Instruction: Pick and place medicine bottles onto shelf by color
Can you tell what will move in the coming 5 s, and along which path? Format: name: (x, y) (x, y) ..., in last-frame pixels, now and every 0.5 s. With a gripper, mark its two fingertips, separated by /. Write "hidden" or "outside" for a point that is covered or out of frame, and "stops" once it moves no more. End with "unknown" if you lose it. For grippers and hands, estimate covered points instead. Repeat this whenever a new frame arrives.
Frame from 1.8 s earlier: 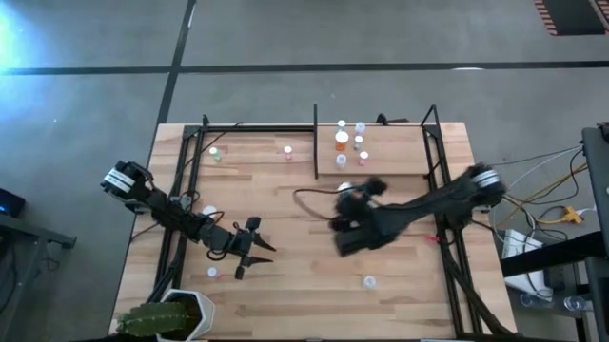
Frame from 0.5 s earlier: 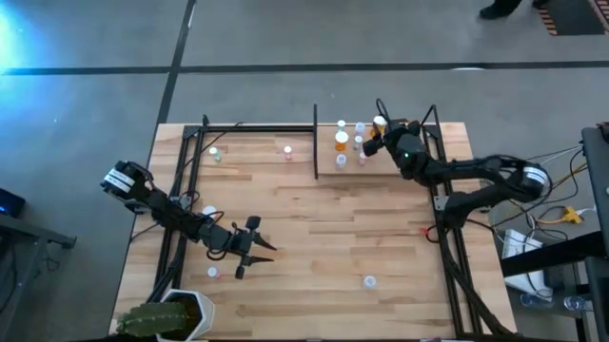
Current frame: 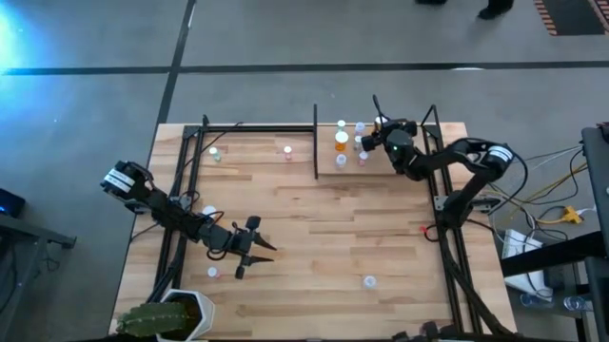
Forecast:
robot's left gripper: (276, 252)/(274, 260) (276, 252)/(274, 260) (276, 252)/(274, 260) (281, 250)/(279, 259) (282, 227)/(282, 229) (257, 201)/(257, 201) (280, 152)/(282, 155) (286, 141)/(293, 152) (288, 144)/(295, 154) (290, 147)/(292, 151) (282, 178)/(283, 183)
robot's right gripper: (377, 121)/(387, 118) (377, 122)/(389, 118) (375, 122)/(390, 118) (375, 123)/(389, 116) (377, 153)/(378, 153) (363, 195)/(363, 195) (360, 208)/(360, 208) stops

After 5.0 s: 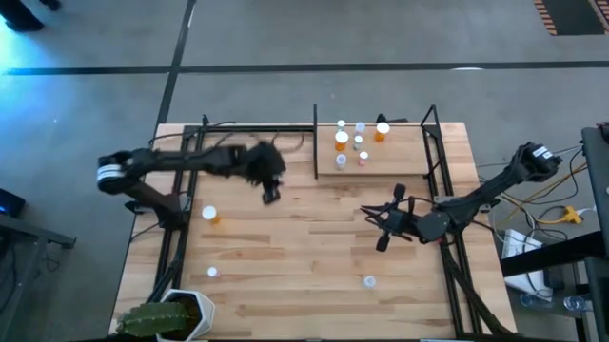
robot's left gripper: (282, 178)/(283, 183) (330, 205)/(330, 210) (350, 198)/(350, 203) (346, 198)/(346, 205) (347, 194)/(348, 204) (328, 196)/(328, 203) (281, 203)/(281, 203) (272, 205)/(271, 205) stops
robot's right gripper: (361, 207)/(361, 207) (367, 203)/(367, 203) (367, 203)/(367, 203) (367, 203)/(367, 203) (367, 203)/(367, 203) (365, 205)/(365, 204) (349, 210)/(355, 197) (339, 208)/(347, 193) (335, 201)/(341, 191) (337, 197)/(338, 194) (342, 201)/(346, 195)

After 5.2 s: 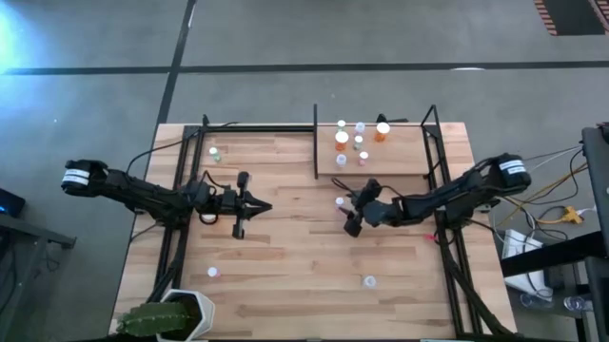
small pink bottle with white cap: (340, 203) (340, 203) (344, 199) hidden hidden hidden hidden hidden (378, 146) stops
robot's left gripper: (273, 206)/(272, 207) (273, 206)/(273, 207) (273, 207)/(273, 207) (273, 207)/(273, 207) (273, 206)/(273, 207) (273, 207)/(273, 207) (273, 207)/(273, 207) (279, 215)/(279, 215) (245, 203)/(245, 204) (231, 157)/(231, 157) (221, 152)/(224, 157)
robot's right gripper: (340, 206)/(346, 195) (332, 203)/(339, 192) (336, 197)/(338, 193) (370, 169)/(374, 166) (380, 143)/(385, 140) (375, 142)/(380, 140) (372, 139)/(382, 134) (379, 134)/(389, 128) (372, 161)/(372, 161) (365, 177)/(365, 177) (360, 182)/(360, 182)

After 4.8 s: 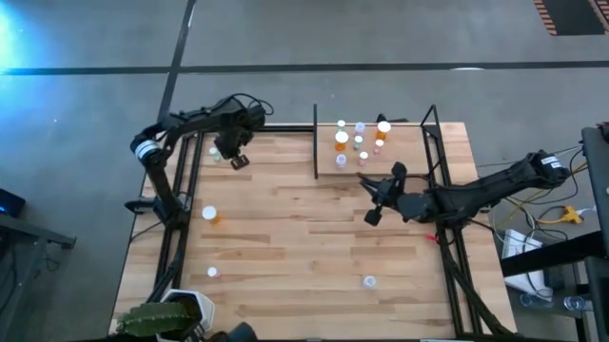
robot's left gripper: (223, 156)/(224, 158) (218, 145)/(222, 153) (219, 138)/(224, 146) (271, 137)/(277, 141) (259, 145)/(259, 145) (247, 155)/(247, 155) (232, 165)/(232, 165) (219, 167)/(222, 166) (216, 164)/(224, 161) (214, 157)/(222, 155) (209, 155)/(217, 152)
robot's right gripper: (361, 181)/(361, 181) (359, 181)/(359, 181) (358, 181)/(358, 181) (359, 182)/(359, 182) (353, 177)/(353, 177) (353, 147)/(353, 147) (349, 139)/(349, 139) (345, 142)/(345, 142) stops

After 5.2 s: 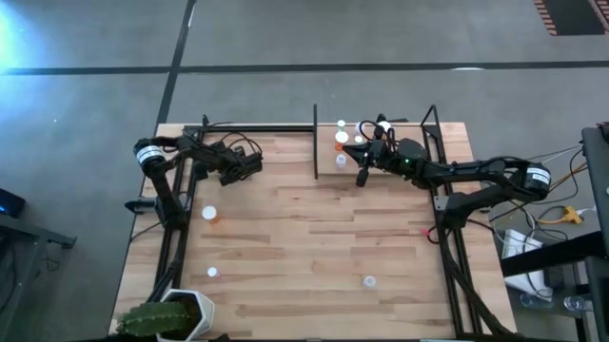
small green bottle with white cap: hidden hidden hidden (272, 180) (311, 197) (345, 210) stops
robot's left gripper: (210, 155)/(216, 152) (211, 154)/(215, 152) (221, 156)/(225, 156) (258, 169)/(262, 171) (318, 199)/(319, 203) (348, 206)/(349, 211) (348, 204)/(349, 208) (344, 205)/(345, 209) (342, 205)/(344, 213) (332, 201)/(334, 211) (303, 205)/(304, 215)
robot's right gripper: (343, 146)/(343, 146) (343, 146)/(343, 146) (343, 146)/(343, 146) (341, 155)/(341, 155) (360, 179)/(360, 179) (369, 195)/(369, 195) (369, 195)/(369, 195) (366, 194)/(366, 194) (364, 196)/(364, 196) (360, 202)/(360, 194) (347, 210)/(349, 195)

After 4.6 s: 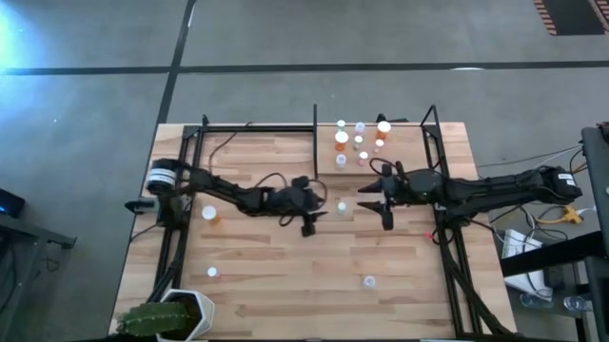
small green bottle with white cap: (342, 208) (342, 208) (342, 208) (342, 208) (343, 208) (369, 183) (380, 164) stops
robot's left gripper: (326, 202)/(328, 211) (298, 204)/(299, 215) (294, 207)/(294, 217) (294, 207)/(294, 217) (294, 209)/(294, 219) (294, 211)/(294, 221) (294, 214)/(294, 225) (294, 216)/(293, 227) (294, 217)/(293, 227) (295, 221)/(294, 227) (289, 242)/(289, 242)
robot's right gripper: (358, 202)/(358, 191) (345, 211)/(346, 196) (342, 212)/(343, 198) (340, 211)/(341, 201) (341, 208)/(341, 202) (370, 183)/(372, 177) (379, 162)/(382, 156) (379, 159)/(385, 152) (382, 156)/(389, 146) (377, 208)/(378, 205) (371, 252)/(371, 249)

